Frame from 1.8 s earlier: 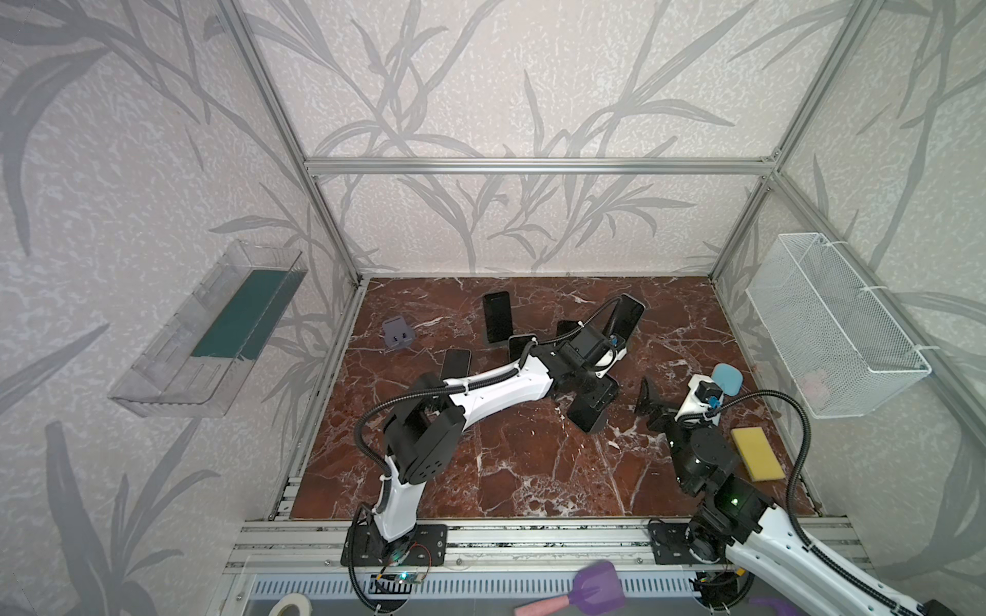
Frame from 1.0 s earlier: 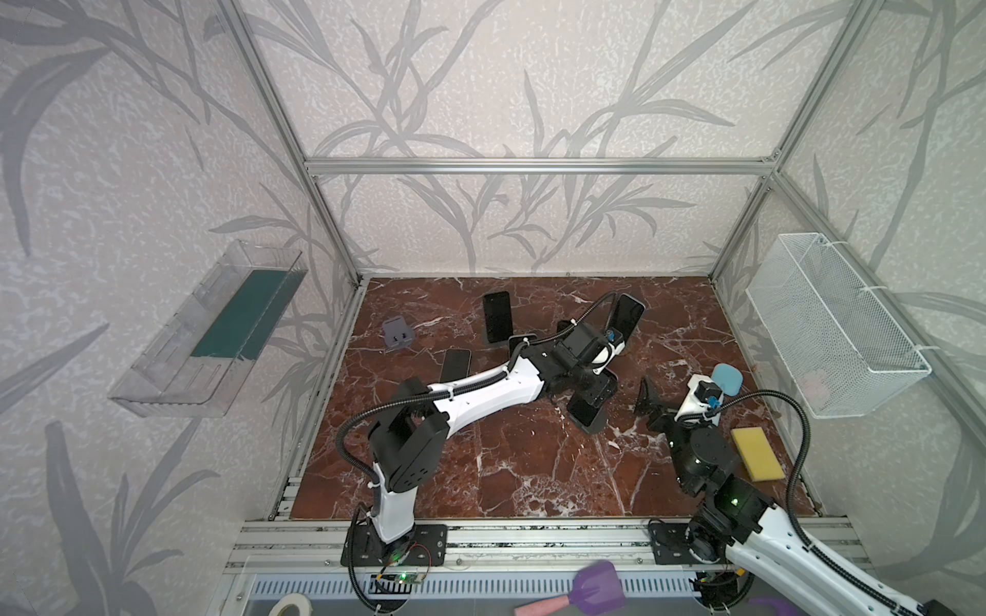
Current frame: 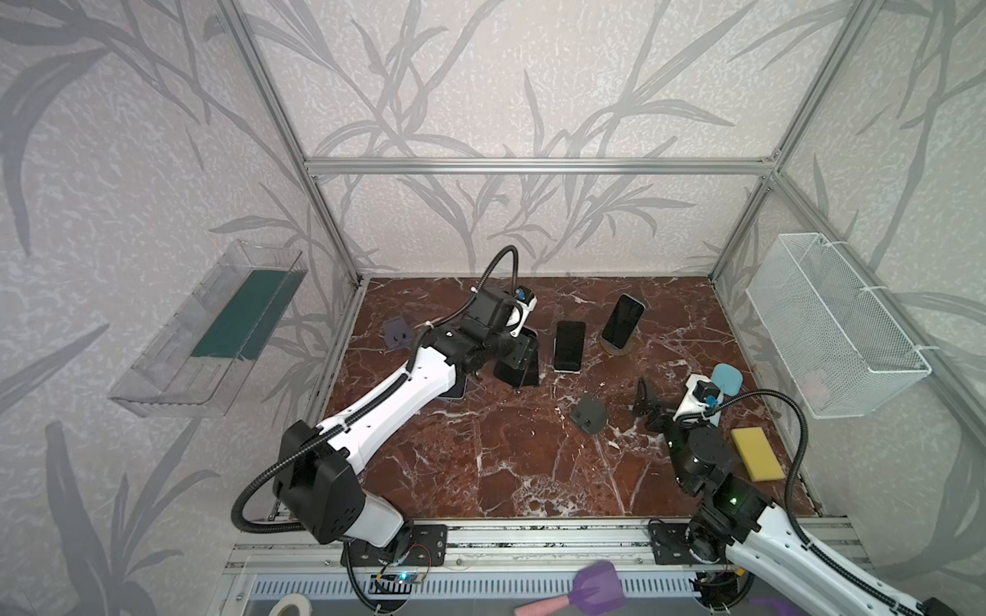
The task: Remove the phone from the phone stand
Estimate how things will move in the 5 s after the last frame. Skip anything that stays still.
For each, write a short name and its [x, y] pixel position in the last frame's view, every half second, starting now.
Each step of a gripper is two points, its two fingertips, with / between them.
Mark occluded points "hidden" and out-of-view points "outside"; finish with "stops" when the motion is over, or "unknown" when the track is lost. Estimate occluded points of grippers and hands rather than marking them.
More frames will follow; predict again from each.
black smartphone: [516, 356] [459, 353] [425, 354] [418, 360] [419, 367] [420, 372] stops
left gripper: [504, 346]/[533, 356] [446, 343]/[476, 348] [413, 342]/[442, 345] [408, 345]/[437, 347] [409, 350]/[438, 351] [410, 353]/[439, 355] [411, 355]/[440, 356] [412, 355]/[442, 357] [413, 356]/[444, 357] [411, 356]/[447, 357] [423, 340]/[450, 340]
right gripper: [635, 408]/[642, 380] [625, 414]/[627, 384] [618, 417]/[616, 387] [616, 418]/[615, 387] [613, 419]/[612, 388] [612, 420]/[611, 388] [611, 420]/[610, 388] [611, 420]/[609, 388] [610, 420]/[609, 388] [610, 420]/[609, 388] [616, 411]/[616, 379]

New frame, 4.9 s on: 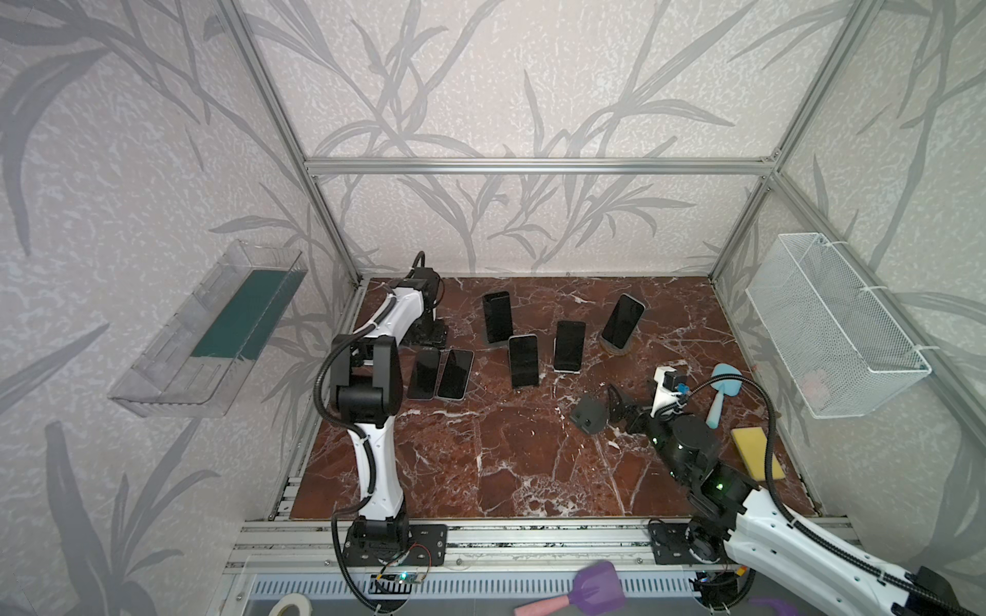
dark grey phone stand: [589, 413] [589, 413] [589, 413] hidden [596, 419] [608, 432] [611, 439] [599, 429] [583, 412] [579, 409] [592, 410]
left gripper: [414, 343]/[445, 345] [458, 325]/[470, 322] [464, 336]/[470, 308] [467, 334]/[471, 306] [470, 334]/[473, 306] [473, 334]/[476, 307] [476, 334]/[479, 308] stops
right gripper: [612, 417]/[610, 385] [632, 385]/[639, 357] [575, 413]/[584, 390] [564, 410]/[575, 390] [582, 422]/[593, 400] [597, 437]/[607, 416] [601, 444]/[610, 423] [590, 435]/[598, 414] [577, 423]/[584, 398] [578, 422]/[583, 394] [593, 424]/[598, 393]

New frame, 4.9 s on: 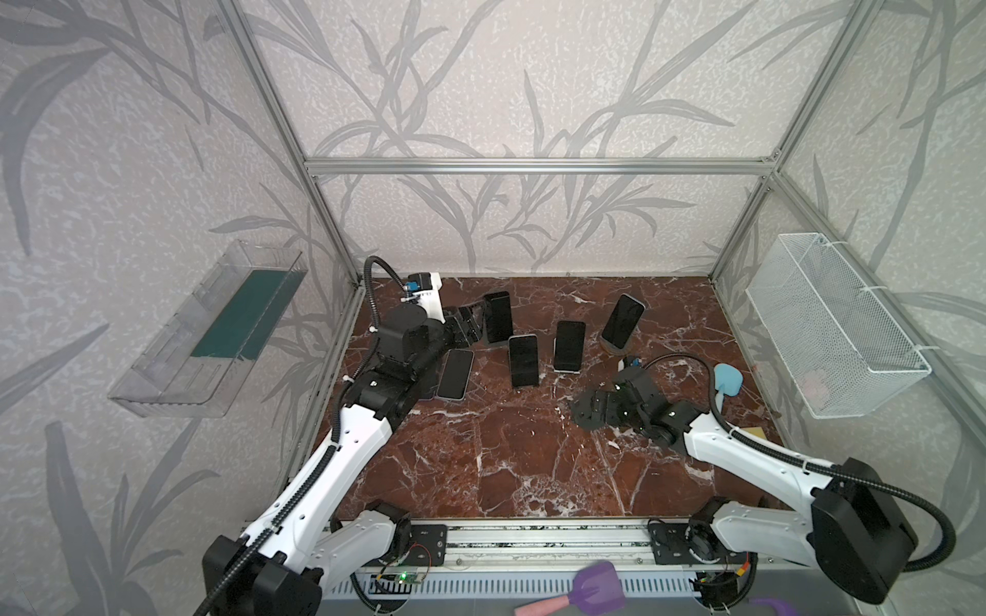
dark grey phone stand: [589, 410] [604, 411] [609, 410] [607, 411] [607, 408] [613, 402] [666, 376] [673, 354] [666, 336] stops
right gripper: [590, 423]/[595, 393] [607, 427]/[610, 396] [621, 422]/[624, 393] [609, 424]/[609, 395] [605, 421]/[603, 392] [610, 414]/[609, 388] [659, 385]/[659, 362] [667, 362]/[670, 340] [661, 337]/[670, 322] [670, 322]/[676, 302] [636, 349]/[639, 327]

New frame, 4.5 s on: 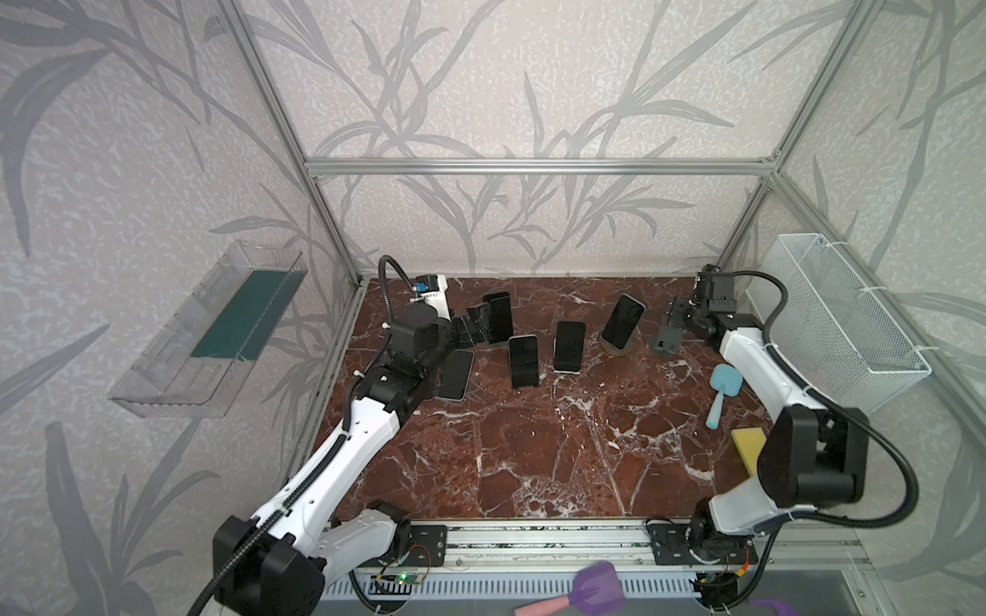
left gripper: [485, 334]/[488, 308] [486, 336]/[488, 311] [487, 337]/[488, 314] [524, 359]/[533, 342] [541, 380]/[564, 368] [541, 371]/[568, 364] [531, 369]/[559, 366] [521, 367]/[549, 367] [513, 365]/[543, 367] stops
right gripper: [670, 322]/[676, 302] [636, 349]/[639, 327] [601, 376]/[601, 353] [607, 399]/[604, 371] stops

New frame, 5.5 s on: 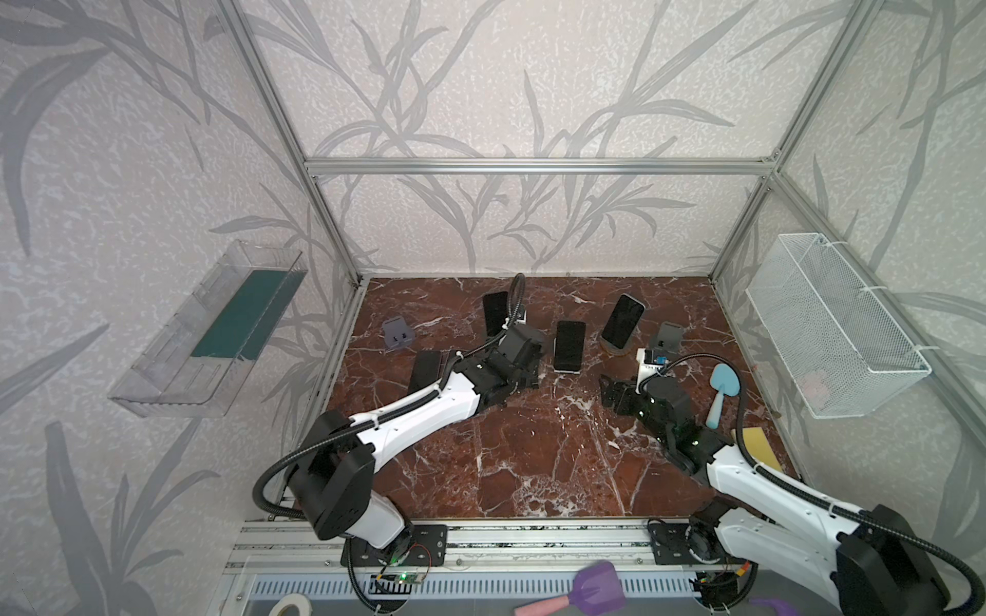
black smartphone with light edge: [512, 363] [433, 376] [431, 413] [446, 439] [453, 450] [453, 451] [453, 451] [453, 451] [453, 451] [453, 450] [456, 439]
left gripper: [499, 365]/[530, 368] [421, 368]/[451, 370] [414, 399]/[447, 399] [430, 422]/[464, 420] [435, 434]/[471, 432] [434, 436]/[470, 433] [434, 436]/[470, 433] [434, 436]/[470, 433] [434, 436]/[471, 433] [434, 436]/[471, 433] [439, 427]/[475, 425]

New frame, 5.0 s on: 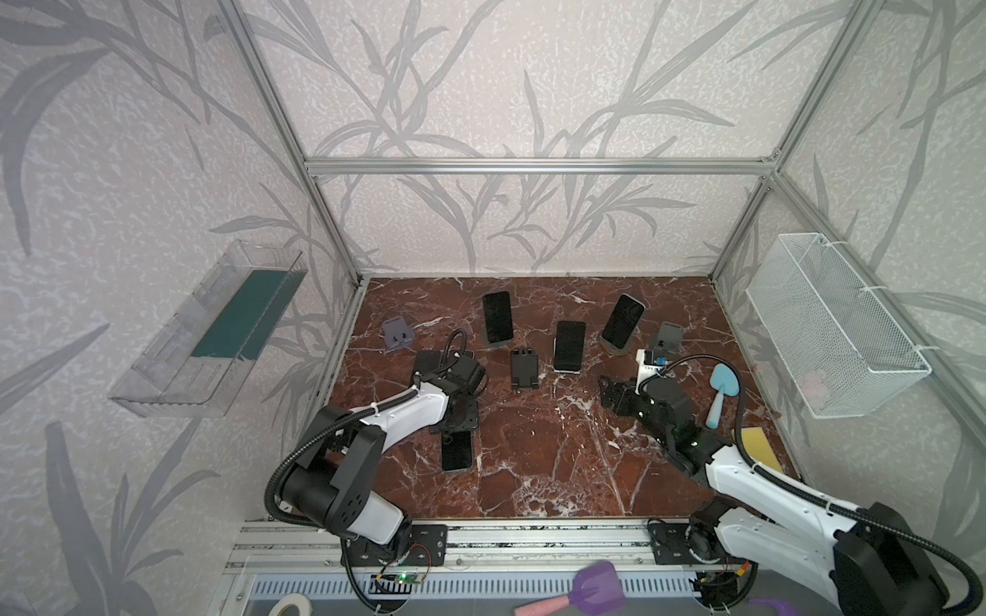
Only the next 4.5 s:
left gripper: [439, 427]/[475, 425] [434, 427]/[478, 425] [459, 387]/[489, 380] [511, 375]/[536, 364] [556, 357]/[580, 353] [572, 350]/[596, 350] [579, 348]/[602, 345] [585, 347]/[607, 339] [590, 345]/[612, 334] [592, 345]/[613, 333]

